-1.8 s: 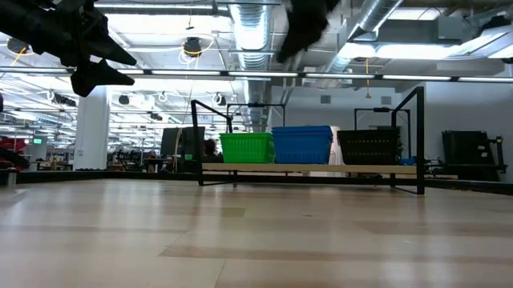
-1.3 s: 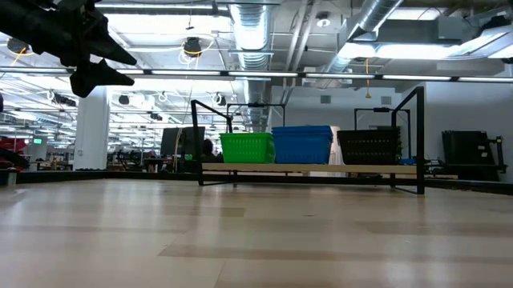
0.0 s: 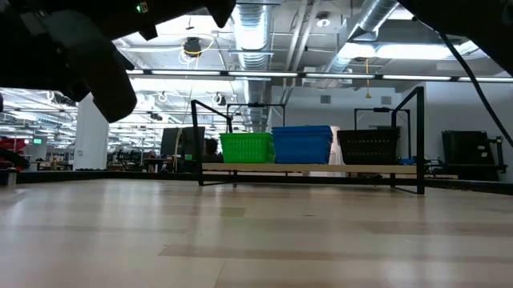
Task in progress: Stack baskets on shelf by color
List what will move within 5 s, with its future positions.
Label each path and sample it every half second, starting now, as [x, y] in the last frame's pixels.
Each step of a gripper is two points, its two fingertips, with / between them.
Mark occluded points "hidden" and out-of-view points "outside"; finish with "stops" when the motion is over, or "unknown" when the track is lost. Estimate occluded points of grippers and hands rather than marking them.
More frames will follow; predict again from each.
green plastic basket: hidden hidden hidden hidden hidden [43, 152] [111, 170] [111, 170] [111, 170] [92, 146] [68, 168]
robot's left gripper: [130, 88]/[133, 70] [132, 75]/[133, 52] [131, 35]/[128, 17] outside outside [149, 156]/[149, 156] [130, 93]/[127, 91] outside outside [33, 6]/outside [34, 7]/outside
robot's right gripper: outside outside outside outside outside outside outside [238, 43]/[197, 32] [251, 101]/[209, 86] [241, 150]/[200, 129] [190, 119]/[154, 92]

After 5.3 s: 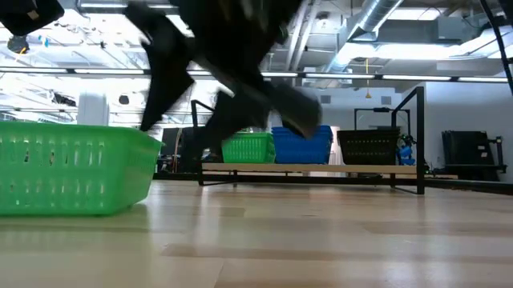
green plastic basket: [68, 168] [82, 155] [127, 121] [208, 90] [245, 104] [248, 112] [249, 119] [249, 128] [247, 143] stops
robot's left gripper: [34, 7]/outside [34, 13]/outside [36, 12]/outside [48, 17]/outside [54, 23]/outside [59, 27]/outside [59, 27]/outside [61, 27]/outside [104, 22]/outside outside outside
robot's right gripper: [173, 164]/[138, 133] [163, 166]/[142, 143] [141, 114]/[141, 113] [214, 72]/[214, 71] [247, 100]/[247, 100] [251, 110]/[251, 110] [252, 111]/[253, 110] [252, 116]/[256, 112] [249, 73]/[253, 73] outside outside

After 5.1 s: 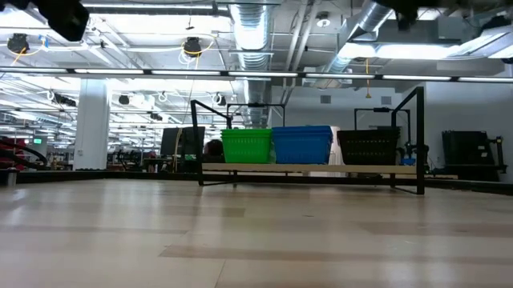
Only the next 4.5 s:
robot's left gripper: outside [90, 12]/outside [94, 63]/[63, 41] [106, 76]/[82, 60] stops
robot's right gripper: outside outside/[413, 11] [437, 16]/[421, 30] [435, 57]/[420, 68] stops

